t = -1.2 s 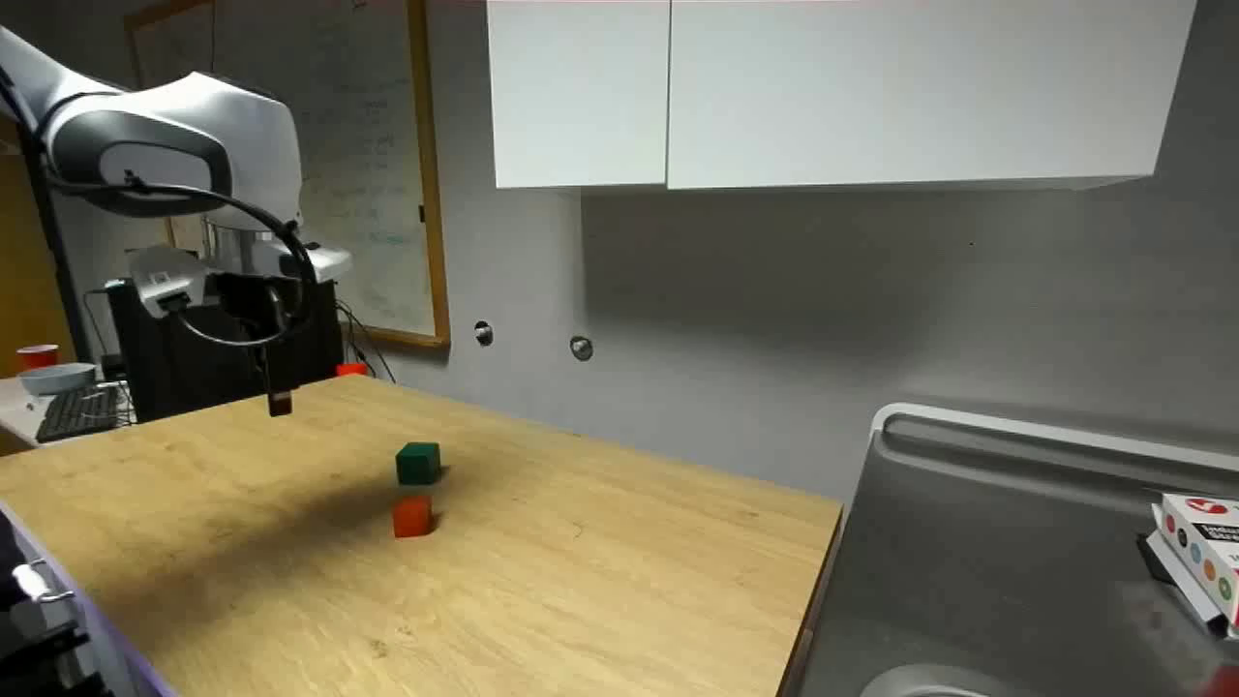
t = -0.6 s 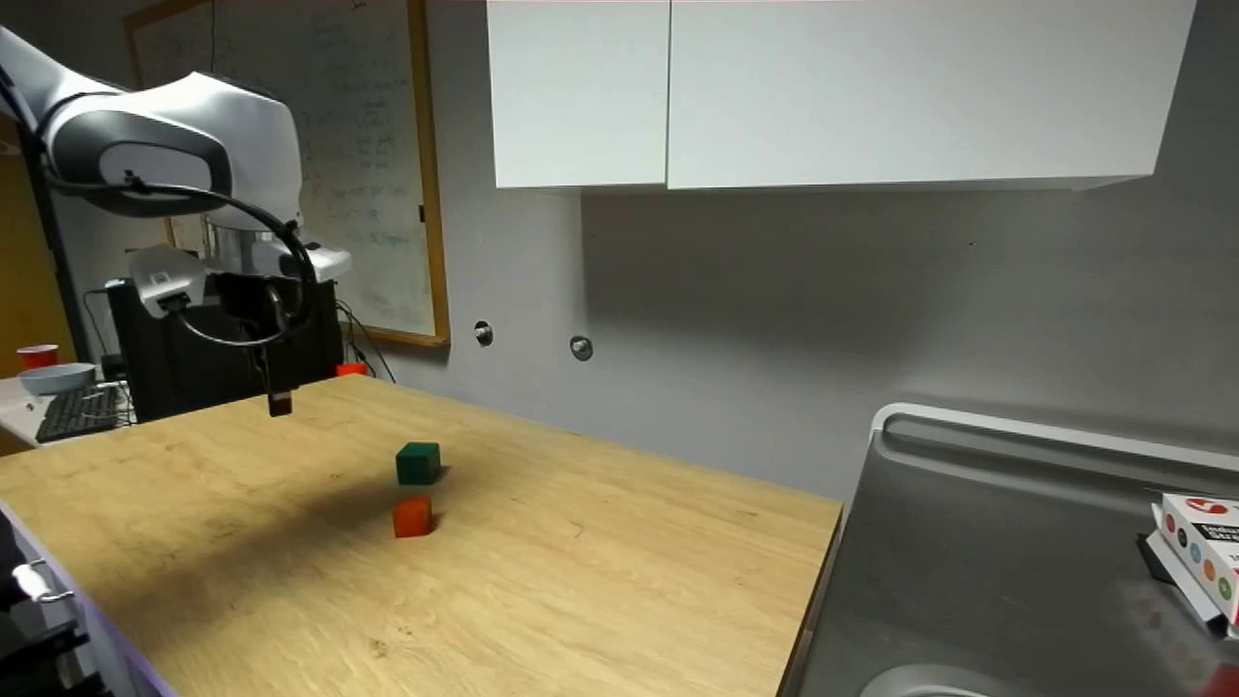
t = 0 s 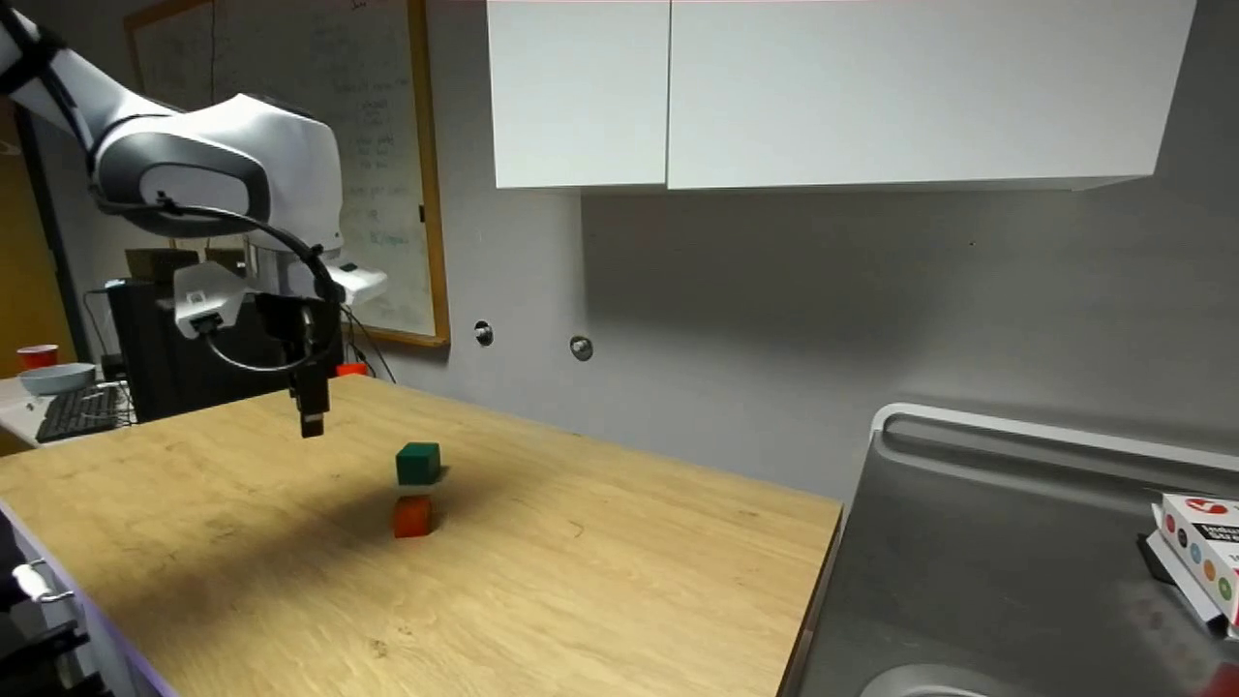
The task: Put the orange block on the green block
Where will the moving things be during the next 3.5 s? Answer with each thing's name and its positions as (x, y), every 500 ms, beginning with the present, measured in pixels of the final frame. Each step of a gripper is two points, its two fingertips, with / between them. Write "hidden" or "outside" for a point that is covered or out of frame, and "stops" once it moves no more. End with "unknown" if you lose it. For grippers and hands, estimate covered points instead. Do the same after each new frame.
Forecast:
orange block: (412, 517) (412, 517) (412, 517) (414, 512) (425, 486) (423, 456) (414, 445) (406, 441)
gripper: (310, 436)/(298, 399) (364, 477)/(359, 436) (404, 516)/(402, 476) (416, 539)/(417, 513) (433, 506)/(433, 489) (434, 467)/(431, 454) (418, 451)/(413, 441) (412, 449)/(406, 441)

